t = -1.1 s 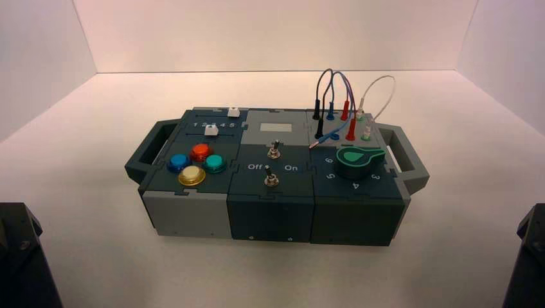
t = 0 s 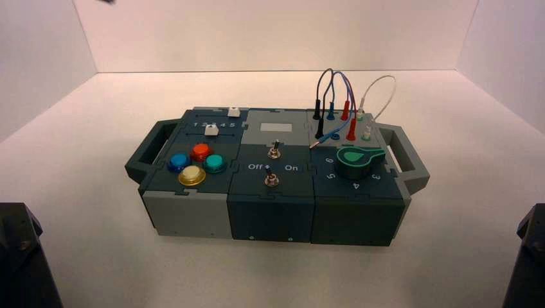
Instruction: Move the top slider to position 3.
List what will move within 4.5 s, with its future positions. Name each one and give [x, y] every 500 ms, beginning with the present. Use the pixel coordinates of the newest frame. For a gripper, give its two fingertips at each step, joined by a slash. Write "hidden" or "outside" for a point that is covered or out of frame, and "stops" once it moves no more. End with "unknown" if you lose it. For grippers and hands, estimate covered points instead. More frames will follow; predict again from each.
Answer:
white slider knob: [233, 111] [233, 111] [233, 111] [233, 111] [233, 111] [233, 111] [233, 111] [231, 111] [226, 111] [220, 111]
robot's left gripper: outside [120, 22]/[120, 22] [131, 34]/[131, 34] [138, 38]/[138, 38] stops
robot's right gripper: outside outside [308, 41]/[309, 41] [266, 77]/[266, 77] [256, 95]/[256, 95] [251, 105]/[251, 105] [249, 109]/[249, 109] [240, 110]/[240, 110] [234, 112]/[234, 112] [225, 116]/[225, 116]

